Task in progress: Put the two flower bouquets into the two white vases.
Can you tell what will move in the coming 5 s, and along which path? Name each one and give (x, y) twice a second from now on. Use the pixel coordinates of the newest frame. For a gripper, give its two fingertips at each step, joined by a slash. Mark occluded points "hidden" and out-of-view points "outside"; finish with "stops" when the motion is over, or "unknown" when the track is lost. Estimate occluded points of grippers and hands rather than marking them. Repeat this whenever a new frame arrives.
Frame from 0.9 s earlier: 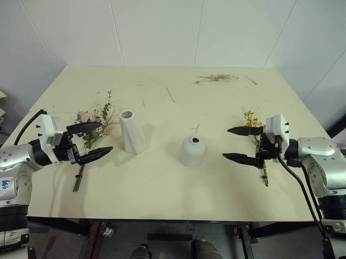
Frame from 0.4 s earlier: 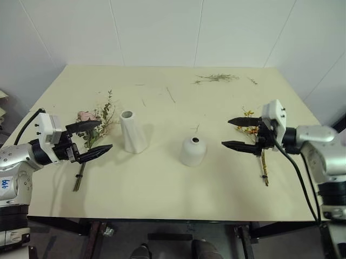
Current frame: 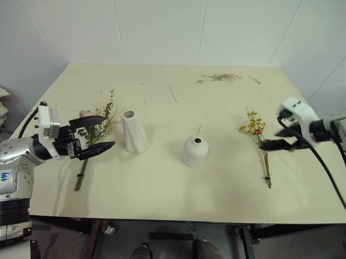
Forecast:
yellow flower bouquet: (256, 136) (256, 136) (256, 136) (237, 86) (218, 36) (199, 61) (199, 69) (199, 76) (194, 89) (188, 103) (187, 106)
left gripper: (106, 118)/(115, 142) (113, 125)/(122, 151) (111, 124)/(121, 152) (107, 120)/(117, 146) (103, 115)/(114, 140) (111, 109)/(122, 133) (113, 108)/(124, 132) (112, 107)/(124, 130) (108, 109)/(120, 132) (102, 113)/(115, 134) (83, 138)/(96, 148)
right gripper: (274, 135)/(259, 147) (260, 141)/(258, 160) (257, 147)/(255, 159) (235, 114)/(232, 120) (212, 80)/(208, 81) (197, 105)/(194, 106) (198, 110)/(195, 112) (198, 114)/(195, 116) (207, 118)/(202, 123) (219, 121)/(211, 132) (230, 117)/(224, 139)

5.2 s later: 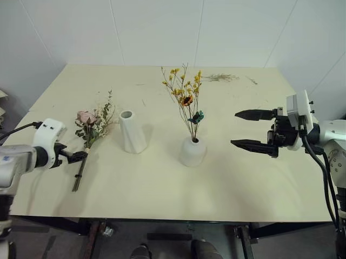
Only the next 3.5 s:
pink rose bouquet: (94, 132) (94, 132) (96, 127) (84, 81) (71, 26) (94, 28) (104, 43) (91, 65)
left gripper: (74, 151)/(88, 154) (88, 148)/(98, 153) (91, 144)/(96, 148) (90, 105)/(95, 107) (93, 56)/(99, 57) (114, 61)/(119, 62) (123, 79)/(130, 80) (116, 87)/(134, 91)
right gripper: (235, 115)/(230, 141) (231, 121)/(229, 148) (228, 122)/(225, 150) (225, 121)/(221, 147) (222, 121)/(217, 146) (221, 123)/(215, 148) (222, 122)/(214, 147) (221, 122)/(213, 146)

